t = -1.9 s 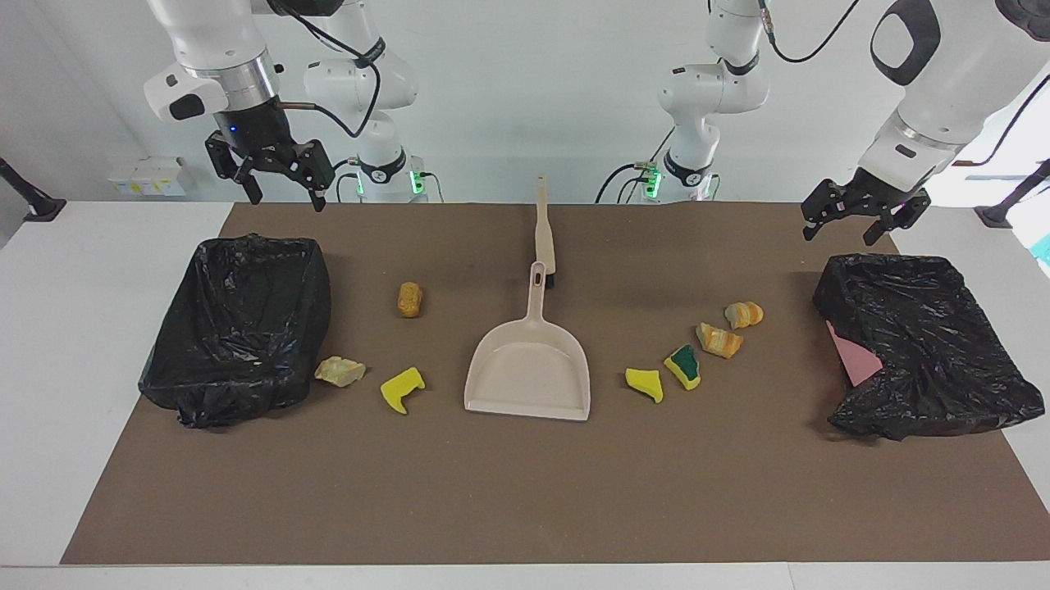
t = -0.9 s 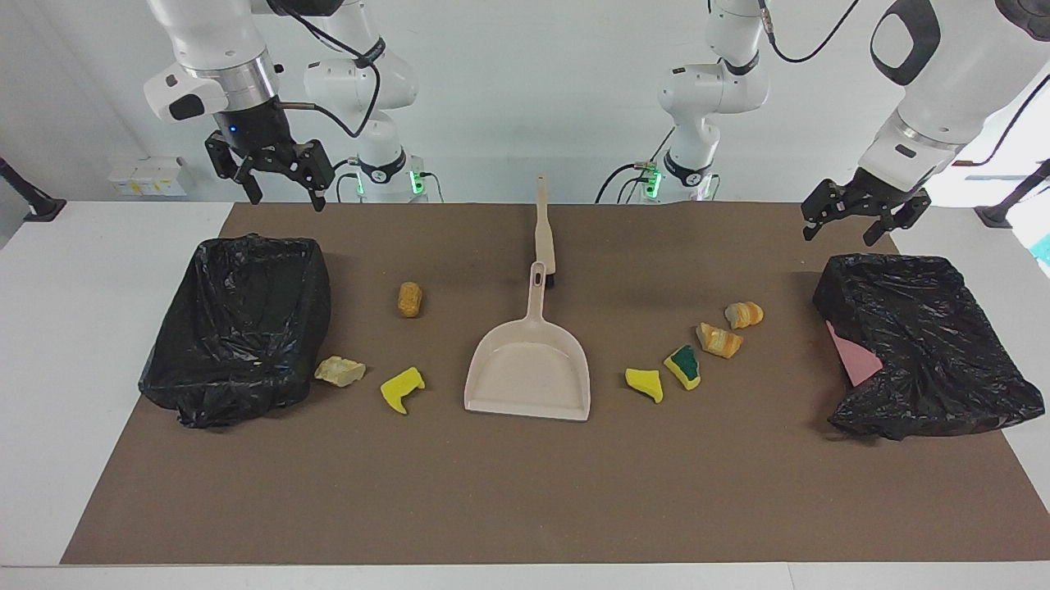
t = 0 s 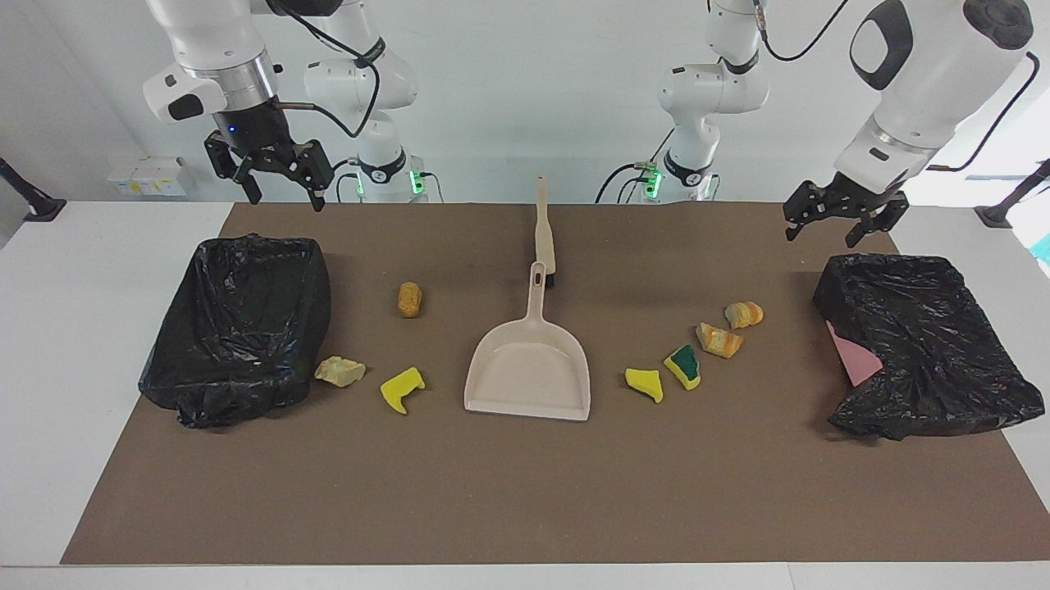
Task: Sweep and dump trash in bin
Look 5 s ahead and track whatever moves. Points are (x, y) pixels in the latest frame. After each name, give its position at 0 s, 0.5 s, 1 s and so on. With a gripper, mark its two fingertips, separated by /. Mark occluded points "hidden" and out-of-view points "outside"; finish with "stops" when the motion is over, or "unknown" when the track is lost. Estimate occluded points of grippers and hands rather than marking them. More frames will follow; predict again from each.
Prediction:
beige dustpan: (528, 362) (528, 362) (528, 362) (528, 362) (528, 362) (528, 362) (528, 362) (528, 362) (521, 368) (509, 368) (507, 365)
robot's left gripper: (794, 237)/(849, 243) (714, 238)/(765, 247) (635, 236)/(682, 243) (570, 232)/(611, 237) (520, 208)/(558, 214) (521, 206)/(558, 211) (528, 211)/(550, 213) (544, 217)/(554, 217) (552, 217)/(555, 217) stops
robot's right gripper: (260, 201)/(318, 207) (260, 208)/(318, 215) (326, 258)/(380, 265) (422, 308)/(471, 314) (476, 308)/(523, 314) (513, 315)/(557, 319) (516, 309)/(557, 312) (529, 313)/(544, 314) (520, 317)/(535, 316) (472, 323)/(486, 317) (459, 329)/(470, 319)

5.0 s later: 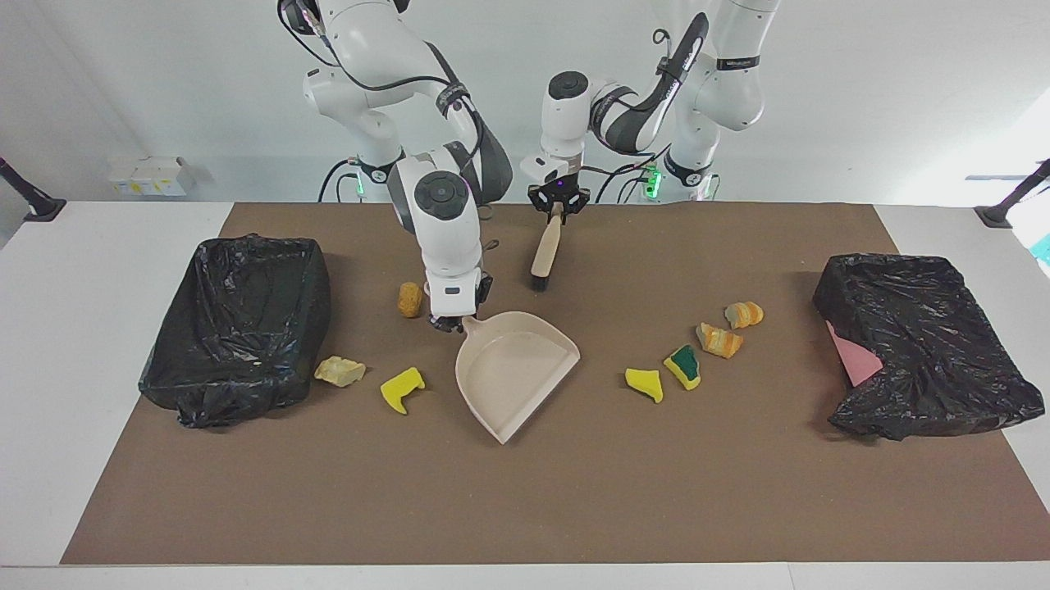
beige dustpan: (507, 365) (502, 362) (499, 359) (499, 353) (509, 336) (515, 328) (510, 331) stops
beige hand brush: (548, 241) (563, 246) (634, 262) (689, 266) (730, 275) (744, 282) (691, 309) (626, 317) (572, 301) (587, 314) (627, 352)
small croissant piece: (743, 313) (743, 313) (743, 313) (743, 313) (743, 313) (739, 317) (676, 338) (605, 346) (551, 341) (538, 338) (538, 338)
large croissant piece: (719, 339) (719, 339) (719, 339) (719, 339) (719, 339) (719, 339) (663, 363) (615, 384) (594, 388) stops
green and yellow sponge piece: (682, 365) (682, 365) (682, 365) (682, 365) (682, 365) (682, 365) (659, 390) (639, 405) stops
yellow sponge wedge: (645, 383) (645, 383) (645, 383) (645, 383) (645, 383) (645, 383) (624, 392) (600, 419) (597, 428) stops
robot's left gripper: (547, 222)/(561, 223) (554, 224)/(565, 224) (609, 237)/(620, 234) (689, 253)/(697, 245) (726, 258)/(733, 250) (705, 279)/(714, 274) (674, 294)/(684, 293) (617, 290)/(628, 290) (552, 270)/(563, 272) (596, 295)/(608, 296) (656, 352)/(669, 355)
robot's right gripper: (459, 329)/(471, 319) (448, 336)/(457, 324) (444, 341)/(451, 329) (450, 341)/(453, 328) (466, 333)/(465, 320) stops

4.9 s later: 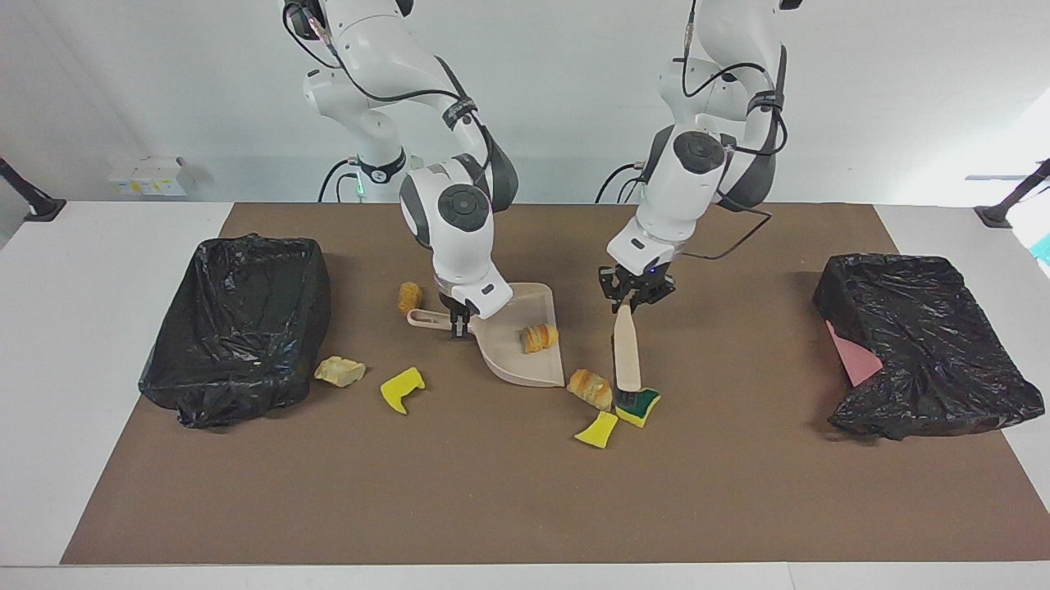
beige hand brush: (625, 344) (634, 381) (621, 382) (588, 353) (561, 329) (588, 322) (611, 305) (579, 294) (540, 285) (550, 286) (577, 294)
small croissant piece: (538, 338) (537, 341) (536, 343) (527, 339) (515, 333) (511, 333) (510, 333) (502, 337) (492, 341) stops
large croissant piece: (589, 388) (584, 385) (580, 367) (562, 340) (543, 324) (540, 324) (540, 325) (524, 322) (507, 320) stops
green and yellow sponge piece: (637, 406) (629, 394) (620, 365) (596, 331) (578, 322) (575, 321) (576, 321) (552, 313) (525, 305) stops
yellow sponge wedge: (597, 429) (596, 429) (577, 410) (558, 393) (544, 382) (543, 365) (543, 362) (540, 361) stops
robot's left gripper: (645, 338)/(658, 341) (661, 379)/(674, 384) (638, 347)/(649, 354) (586, 309)/(596, 315) (568, 291)/(580, 295) (584, 286)/(596, 287) (601, 271)/(612, 270) (553, 267)/(563, 266) (517, 257)/(528, 258) (536, 260)/(546, 260) (568, 272)/(578, 271)

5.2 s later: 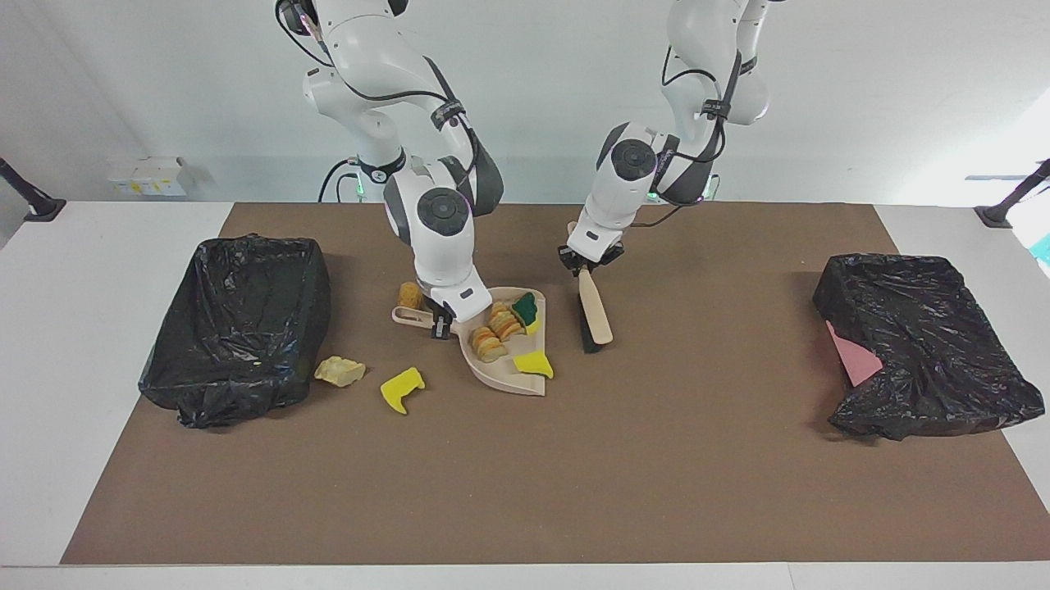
beige dustpan: (494, 338) (431, 326) (336, 286) (256, 264) (187, 267) (195, 270) (204, 268) (191, 259) (166, 244) (192, 289) (311, 351)
beige hand brush: (591, 298) (585, 284) (555, 248) stops
small croissant piece: (487, 344) (423, 331) (329, 292) (249, 271) (179, 274) (211, 279) (261, 287) (264, 295) (259, 301) stops
large croissant piece: (504, 321) (443, 308) (356, 268) (277, 248) (212, 252) (243, 260) (281, 266) stops
green and yellow sponge piece: (525, 311) (469, 300) (384, 261) (307, 240) (241, 249) (266, 258) (293, 261) stops
yellow sponge wedge: (533, 362) (467, 352) (367, 314) (281, 289) (221, 295) (241, 306) (268, 328) (259, 347) stops
robot's left gripper: (580, 276)/(590, 274) (555, 254)/(566, 252) (534, 224)/(544, 223) (537, 242)/(568, 236) (576, 277)/(614, 272) (639, 300)/(682, 297) (722, 290)/(770, 290) (795, 264)/(845, 264) (806, 254)/(861, 257) (801, 229)/(857, 233) (797, 227)/(853, 231)
robot's right gripper: (436, 336)/(439, 323) (354, 315)/(360, 301) (232, 265)/(240, 251) (149, 249)/(157, 236) (113, 253)/(120, 239) (134, 251)/(140, 237) (149, 236)/(155, 222) (126, 215)/(134, 202) (92, 199)/(102, 186) (121, 248)/(134, 235) (256, 299)/(272, 290)

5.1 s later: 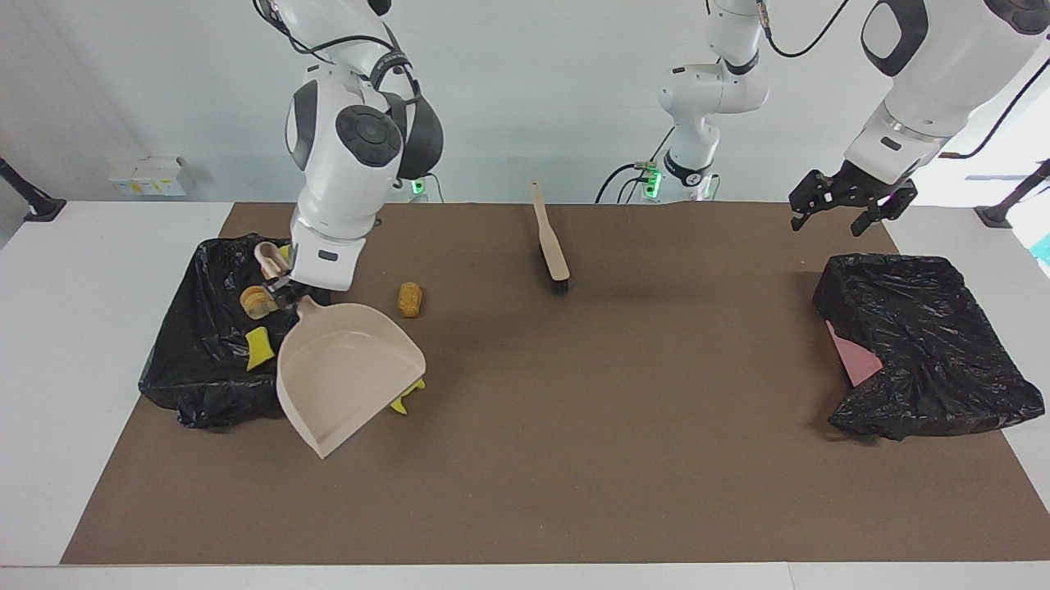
beige dustpan: (340, 364) (435, 372) (473, 378) (546, 399) (566, 395) stops
robot's left gripper: (798, 227)/(853, 231) (798, 227)/(853, 231) (797, 227)/(853, 232) (795, 228)/(850, 232) (794, 226)/(850, 231) (793, 226)/(848, 231) (788, 227)/(844, 232) (728, 252)/(782, 263) (657, 290)/(707, 304) (583, 310)/(630, 318) (544, 322)/(589, 326)
robot's right gripper: (287, 308)/(304, 299) (409, 310)/(427, 307) (497, 330)/(514, 330) (542, 343)/(557, 343) (558, 340)/(573, 340) (549, 329)/(578, 329) (524, 264)/(553, 262) (501, 208)/(544, 203) (505, 206)/(545, 199) (520, 207)/(556, 198) (525, 210)/(552, 203)

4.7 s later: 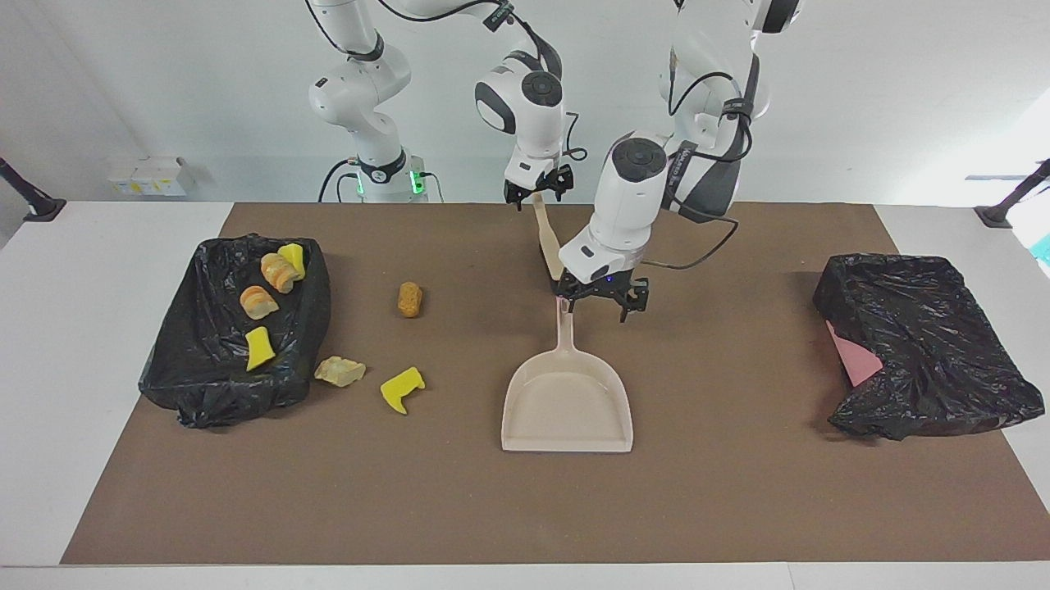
beige dustpan: (566, 395) (566, 395) (566, 398) (601, 408) (616, 395) (636, 339) (610, 324) (592, 313) (586, 311) (580, 317) (572, 322)
beige hand brush: (551, 244) (551, 244) (543, 234) (482, 239) (441, 262) (359, 323) (339, 335) (340, 343) (387, 345) (470, 320) (493, 276)
pale crumpled scrap: (340, 370) (340, 370) (340, 370) (340, 370) (340, 370) (340, 370) (341, 371) (348, 372) (387, 369) (475, 343) (538, 309)
hooked yellow sponge piece: (402, 388) (402, 388) (402, 388) (402, 388) (402, 388) (402, 388) (402, 388) (402, 388) (424, 384) (503, 363) (562, 323)
robot's left gripper: (559, 315)/(605, 321) (549, 327)/(586, 330) (562, 333)/(577, 334) (594, 337)/(610, 338) (661, 297)/(676, 304) (681, 279)/(693, 290) (651, 277)/(659, 288) (645, 278)/(651, 290) (638, 281)/(643, 292) (630, 285)/(636, 296) (623, 289)/(629, 299)
robot's right gripper: (522, 209)/(557, 200) (531, 209)/(544, 206) (528, 203)/(539, 201) (477, 199)/(488, 199) (394, 251)/(406, 254) (349, 281)/(361, 284) (329, 293)/(342, 296) (345, 301)/(357, 303) (415, 295)/(427, 294) (471, 272)/(482, 269) (489, 224)/(500, 221)

